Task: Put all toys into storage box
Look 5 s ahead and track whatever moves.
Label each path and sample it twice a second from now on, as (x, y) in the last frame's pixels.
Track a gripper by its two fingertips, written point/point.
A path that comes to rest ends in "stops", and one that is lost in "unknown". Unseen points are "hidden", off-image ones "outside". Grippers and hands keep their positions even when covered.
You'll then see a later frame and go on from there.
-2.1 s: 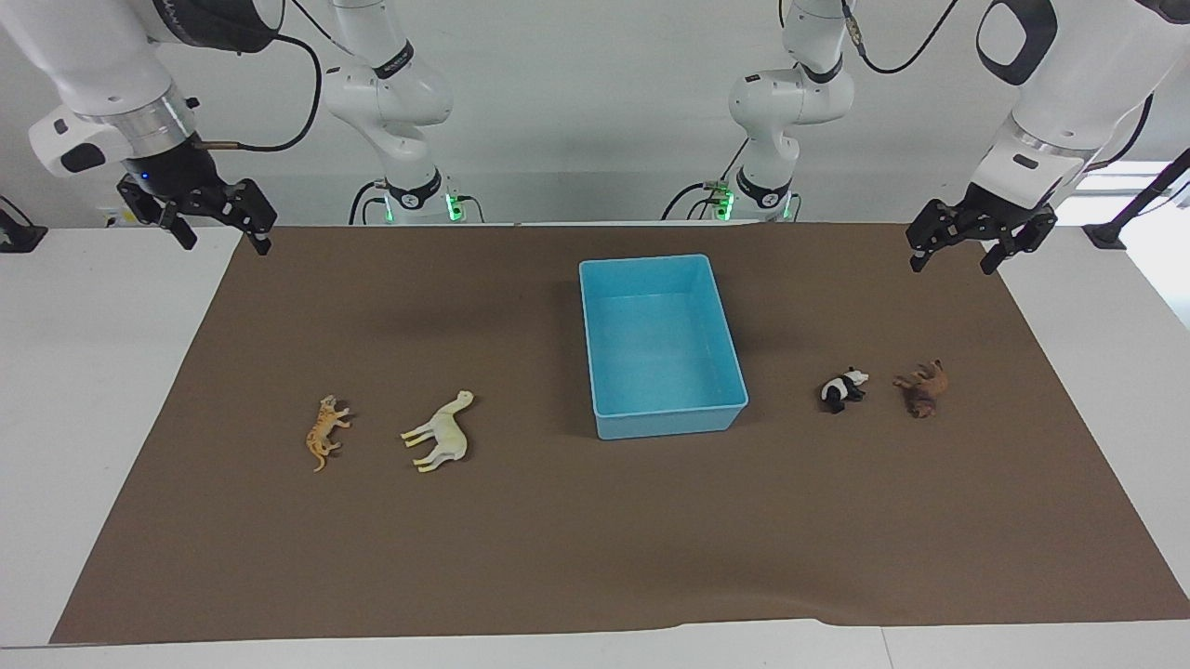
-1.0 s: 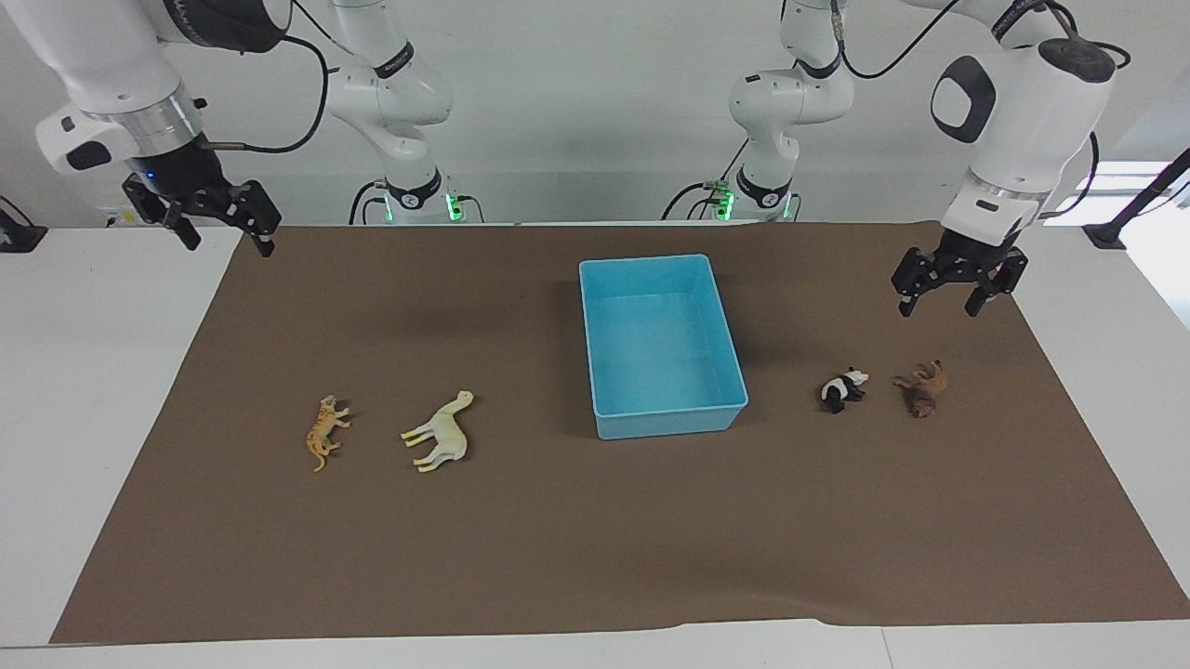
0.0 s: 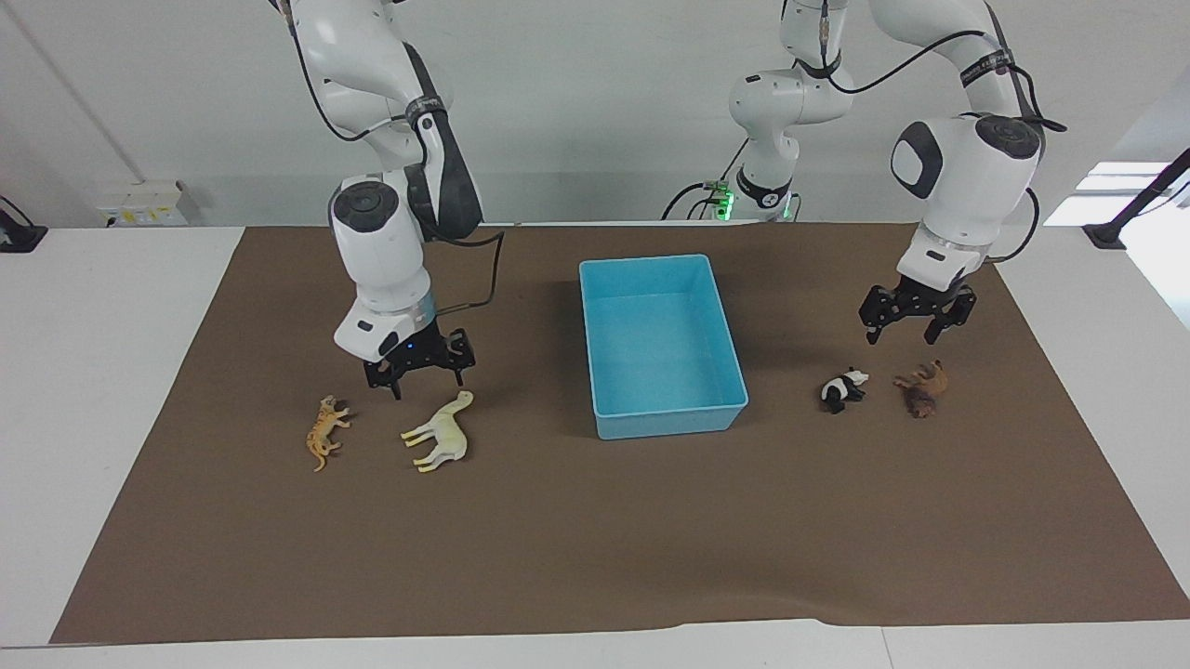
cream toy horse: (441, 433) (441, 433) (441, 433) (441, 433) (441, 433) (435, 428) (394, 402) (359, 376) (361, 369) (445, 355) (603, 346)
black and white toy panda: (844, 390) (844, 390) (844, 390) (844, 390) (844, 390) (845, 391) (839, 384) (779, 349) (674, 325) (666, 342) (666, 342)
robot's left gripper: (876, 341)/(928, 340) (878, 340)/(934, 341) (857, 362)/(912, 379) (839, 367)/(891, 388) (827, 379)/(876, 401) (835, 386)/(866, 399) (843, 377)/(876, 388) (709, 317)/(743, 323) (660, 313)/(707, 319) (826, 348)/(885, 359) (891, 392)/(949, 407)
robot's right gripper: (400, 395)/(456, 383) (404, 424)/(459, 408) (413, 439)/(465, 422) (422, 440)/(467, 425) (429, 445)/(465, 432) (434, 438)/(457, 430) (385, 398)/(411, 391) (345, 375)/(374, 370) (352, 375)/(381, 369) (441, 348)/(469, 345) (606, 348)/(631, 348)

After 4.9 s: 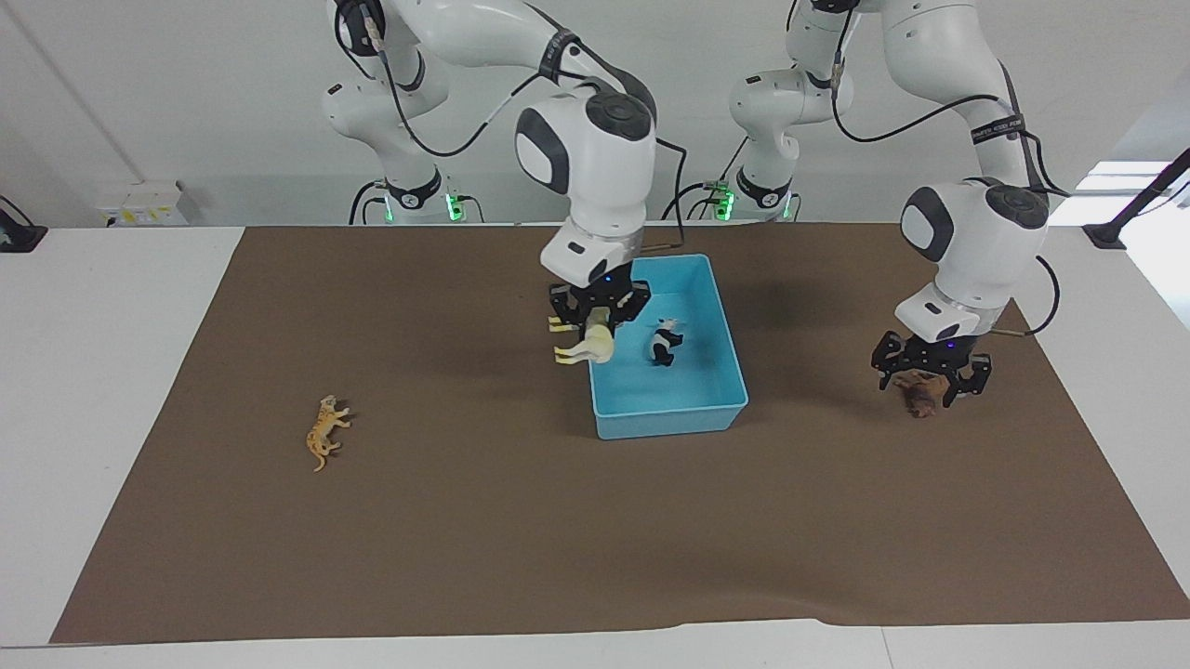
orange toy tiger: (325, 431) (325, 431) (325, 431) (325, 431) (325, 431) (325, 431) (324, 433) (322, 434) (326, 429) (374, 403) (564, 380)
cream toy horse: (589, 336) (647, 376) (651, 387) stops
brown toy lion: (924, 388) (924, 388) (924, 388) (926, 390) (924, 386) (874, 361) (767, 331) (704, 306) (690, 342) stops
robot's left gripper: (887, 387)/(946, 401) (908, 397)/(964, 408) (907, 404)/(961, 414) (902, 404)/(944, 413) (915, 407)/(939, 413) (805, 354)/(832, 355) (712, 337)/(735, 333) (695, 318)/(716, 311) (689, 320)/(733, 305) (800, 267)/(855, 256) (882, 221)/(945, 220)
robot's right gripper: (578, 339)/(604, 338) (639, 371)/(669, 370) (568, 365)/(626, 371) (349, 362)/(415, 373) (276, 397)/(329, 411) (289, 413)/(339, 425) (301, 431)/(349, 442) (312, 437)/(340, 444) (313, 428)/(343, 435) (411, 380)/(446, 384) (624, 352)/(656, 354)

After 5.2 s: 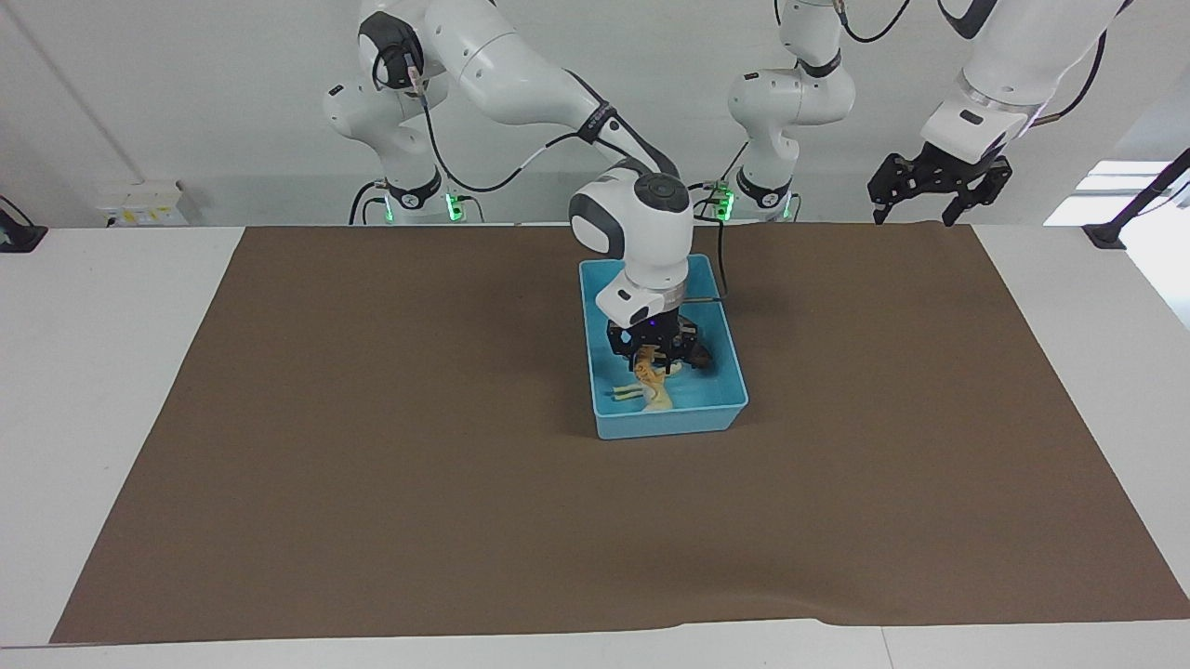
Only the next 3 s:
orange toy tiger: (649, 370) (628, 367) (612, 364) stops
robot's left gripper: (883, 219)/(947, 220) (878, 235)/(942, 240) stops
robot's right gripper: (634, 369)/(665, 372) (587, 372)/(642, 381) (426, 346)/(490, 358) (249, 307)/(318, 315) (198, 232)/(265, 236) (168, 231)/(235, 236) (172, 236)/(241, 242)

